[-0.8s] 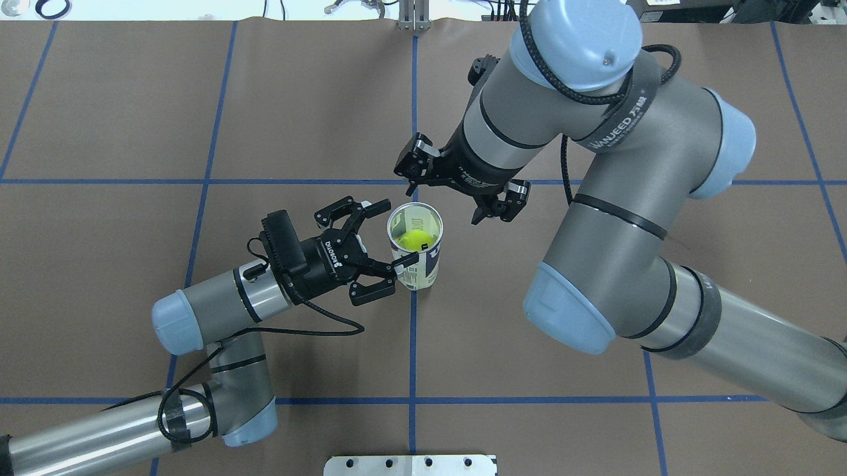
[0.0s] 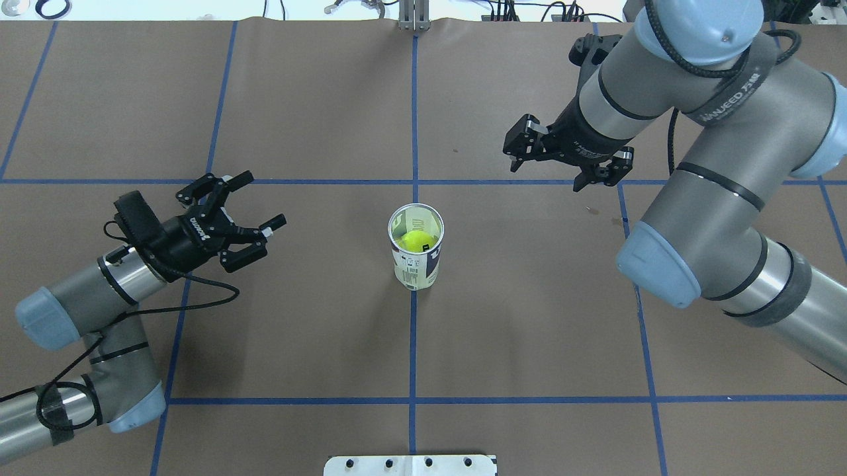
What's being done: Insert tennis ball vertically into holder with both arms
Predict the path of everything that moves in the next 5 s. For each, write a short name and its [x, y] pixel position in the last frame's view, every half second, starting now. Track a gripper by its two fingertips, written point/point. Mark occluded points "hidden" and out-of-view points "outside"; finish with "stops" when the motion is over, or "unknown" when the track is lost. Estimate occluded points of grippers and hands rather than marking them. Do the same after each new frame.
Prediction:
robot's left gripper: [259, 178]/[289, 218] [183, 147]/[221, 170] [101, 103]/[145, 121] [25, 94]/[72, 103] outside/[29, 104] outside outside outside outside outside outside
robot's right gripper: [514, 169]/[570, 187] [587, 144]/[644, 152] [656, 121]/[712, 121] [698, 106]/[752, 102] [768, 109]/[819, 106] outside outside outside outside outside outside

